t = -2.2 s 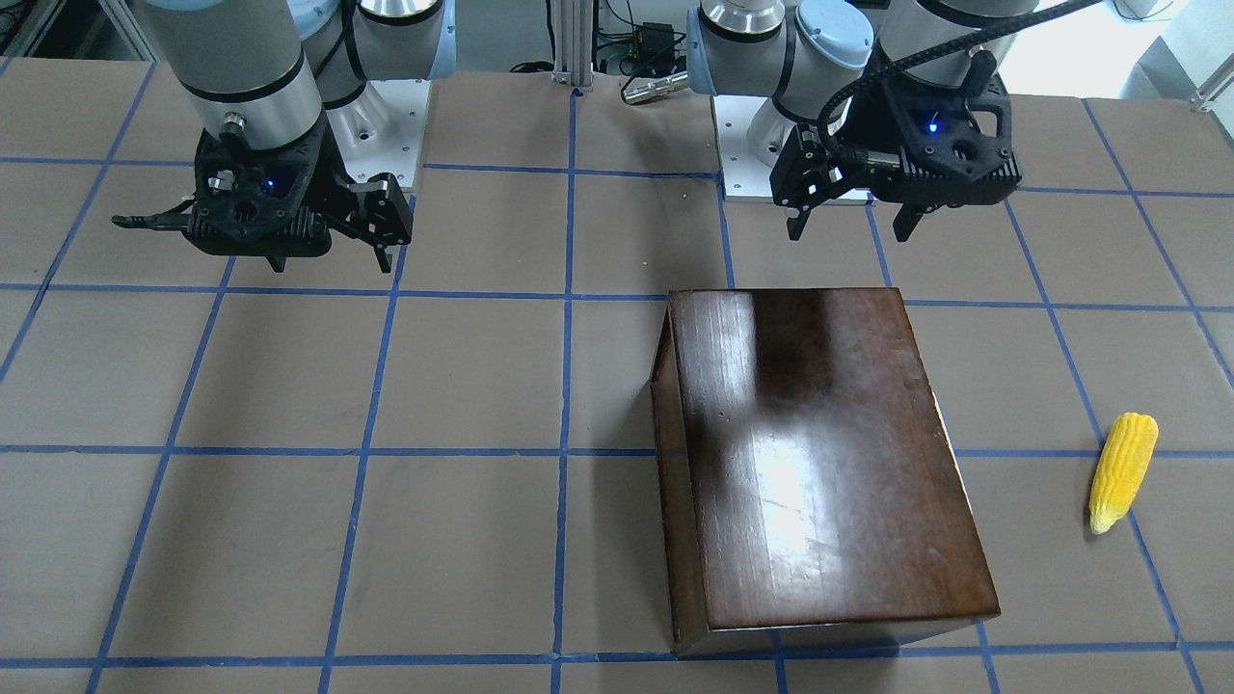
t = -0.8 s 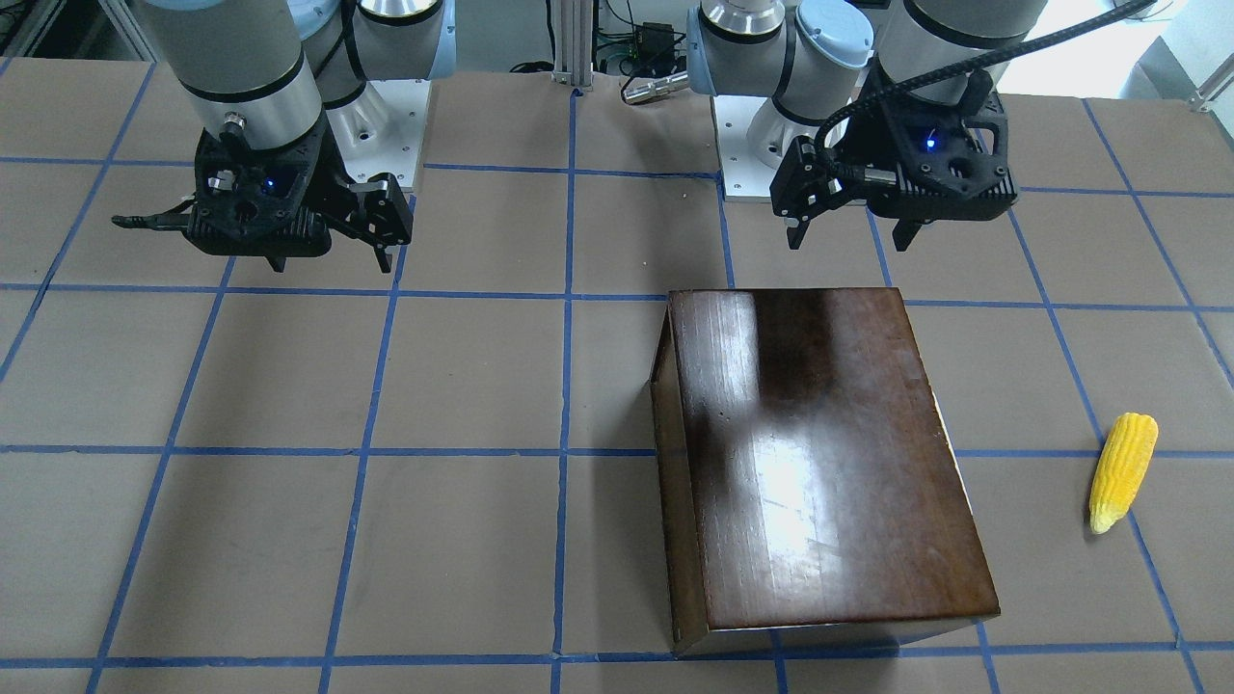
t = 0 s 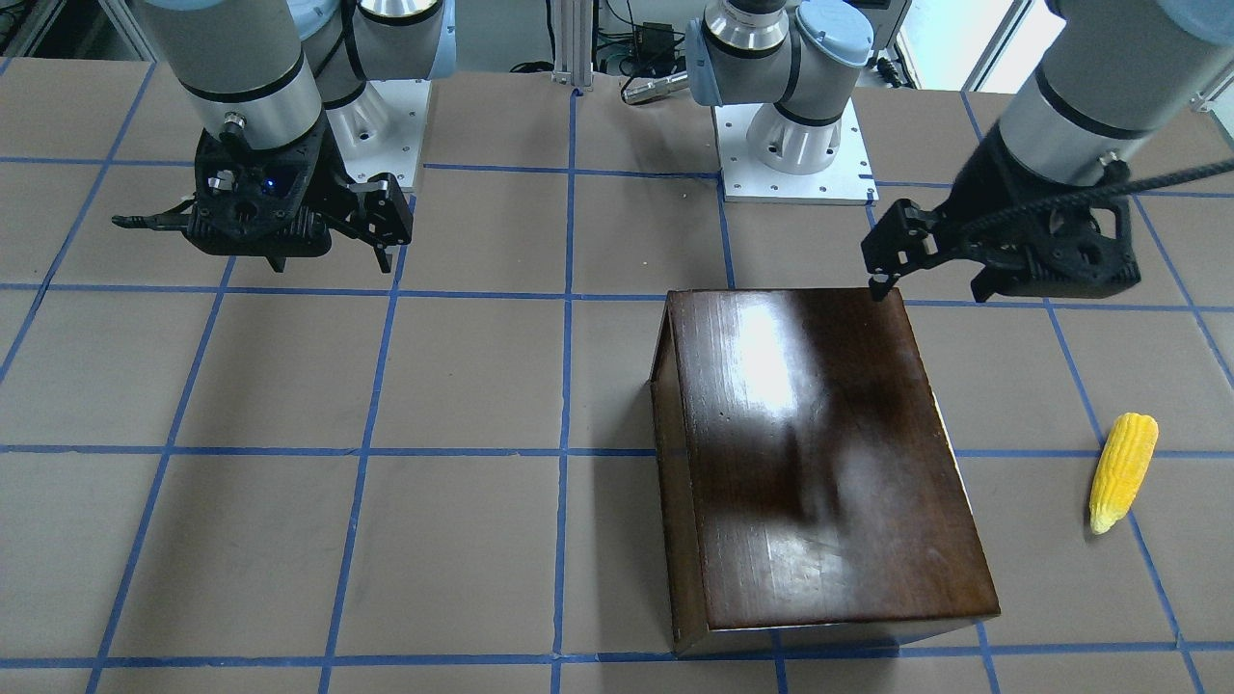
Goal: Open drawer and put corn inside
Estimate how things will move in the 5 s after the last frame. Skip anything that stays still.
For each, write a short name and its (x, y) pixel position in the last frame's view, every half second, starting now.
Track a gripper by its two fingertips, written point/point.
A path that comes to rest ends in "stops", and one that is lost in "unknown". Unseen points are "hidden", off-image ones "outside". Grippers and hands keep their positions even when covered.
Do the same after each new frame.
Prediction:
robot's left gripper: (966, 295)/(873, 293) (1041, 356)/(958, 345) (1052, 411)/(975, 397) (1032, 425)/(966, 412) (1022, 431)/(960, 420) (1017, 434)/(956, 425) (1006, 441)/(947, 432) (996, 450)/(940, 440) (991, 457)/(936, 449) (990, 464)/(935, 456) (1013, 473)/(955, 466)

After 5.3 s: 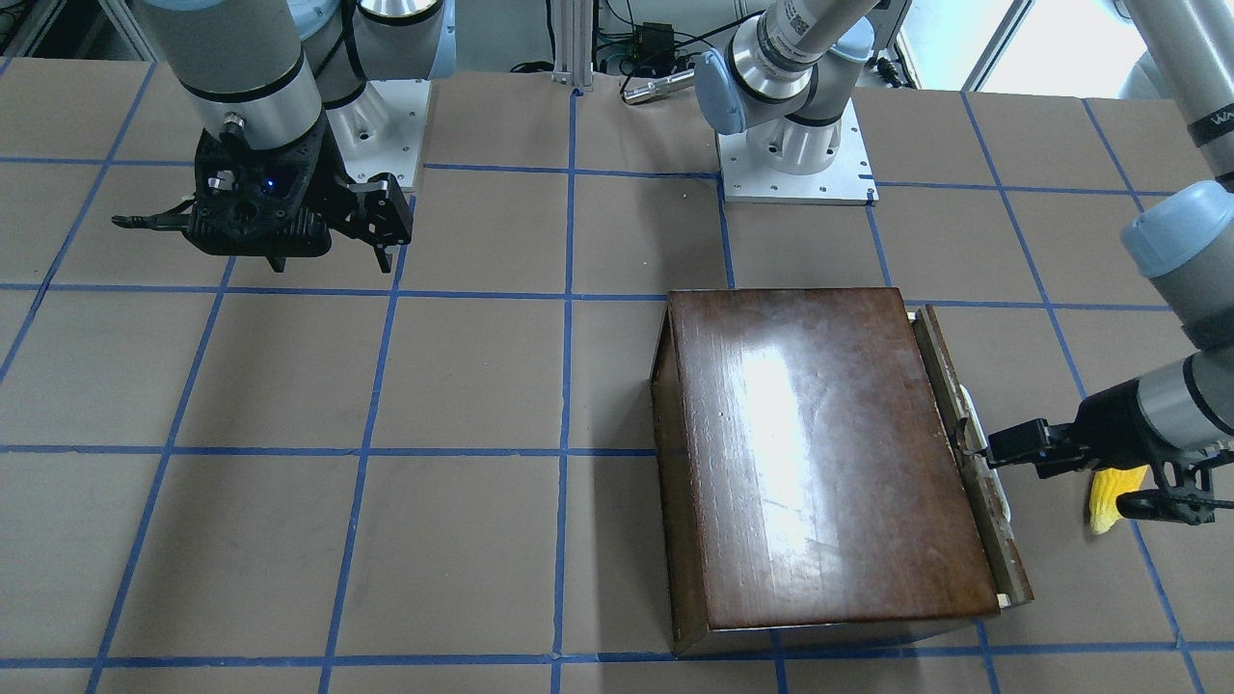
yellow corn cob: (1122, 470) (1122, 470) (1122, 470) (1122, 470) (1122, 470) (1122, 470) (1122, 470) (1122, 470) (1122, 470) (1138, 472) (1161, 475)
wooden drawer: (949, 455) (968, 455) (979, 454) (989, 454) stops
robot's left gripper: (1032, 470)/(974, 464) (1057, 462)/(1001, 460) (1066, 458)/(1009, 456) (1090, 451)/(1034, 452) (1108, 448)/(1052, 450) (1174, 437)/(1105, 430) (1186, 446)/(1117, 424) (1178, 464)/(1113, 436) (1157, 464)/(1101, 438) (1143, 460)/(1114, 447) (1156, 460)/(1127, 447)

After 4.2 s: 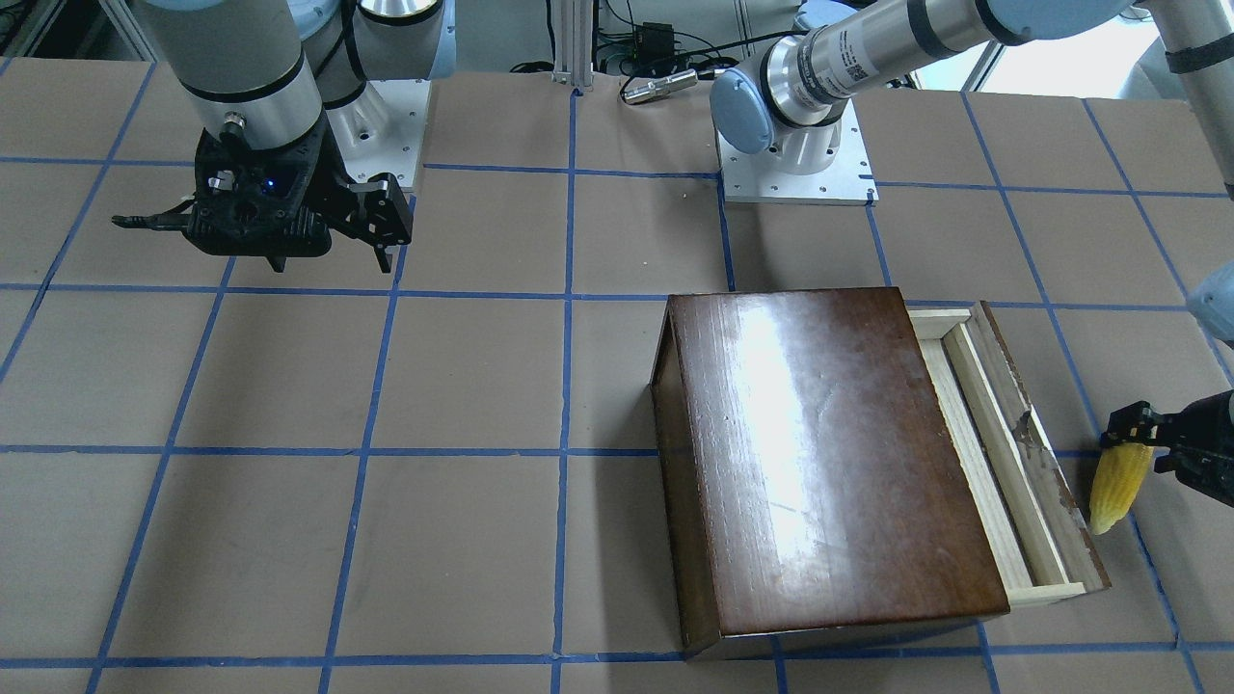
yellow corn cob: (1122, 470) (1145, 473) (1168, 476) (1173, 475) (1117, 462) (1071, 458) (1032, 460) (1008, 467) (985, 464) stops
robot's left gripper: (1154, 464)/(1103, 440) (1144, 460)/(1116, 447) (1170, 459)/(1139, 446) (1188, 445)/(1160, 439) (1130, 421)/(1101, 420) (1045, 419)/(1019, 422) (1013, 423)/(988, 428) (1007, 422)/(982, 428) (1041, 412)/(969, 429) (1061, 396)/(985, 413) (1070, 332)/(983, 347)

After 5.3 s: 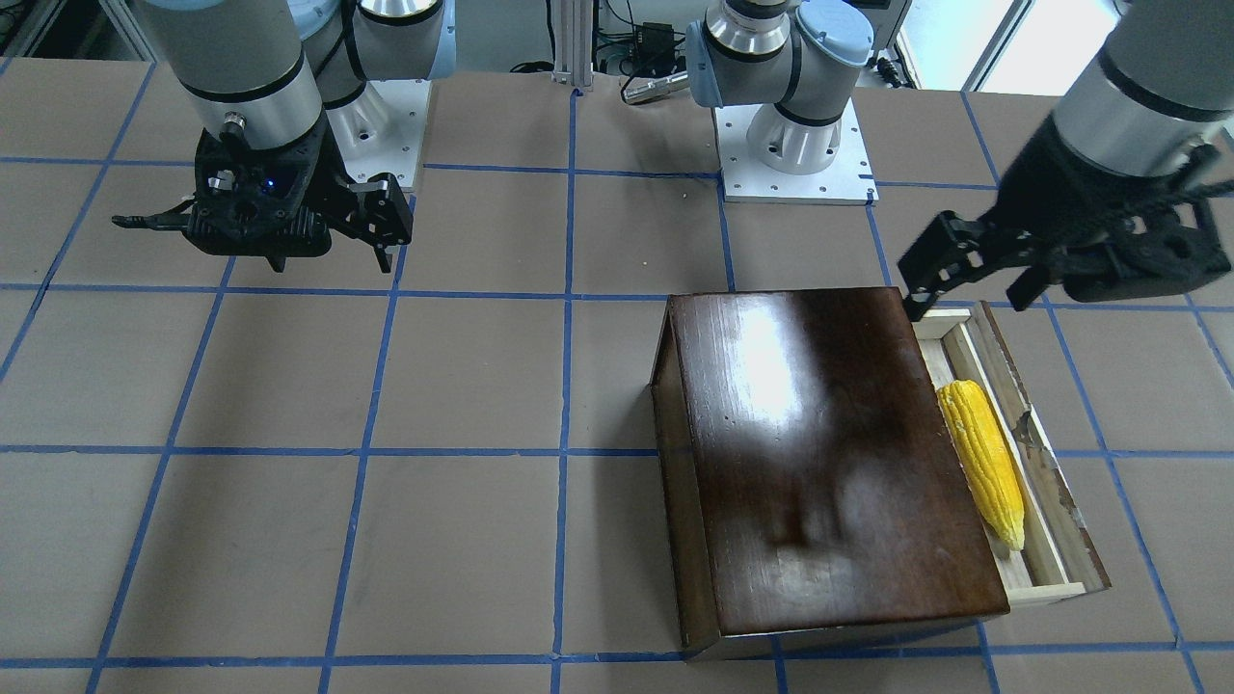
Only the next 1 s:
robot's left gripper: (1009, 307)/(914, 317) (888, 280)/(790, 277) (876, 271)/(780, 268)

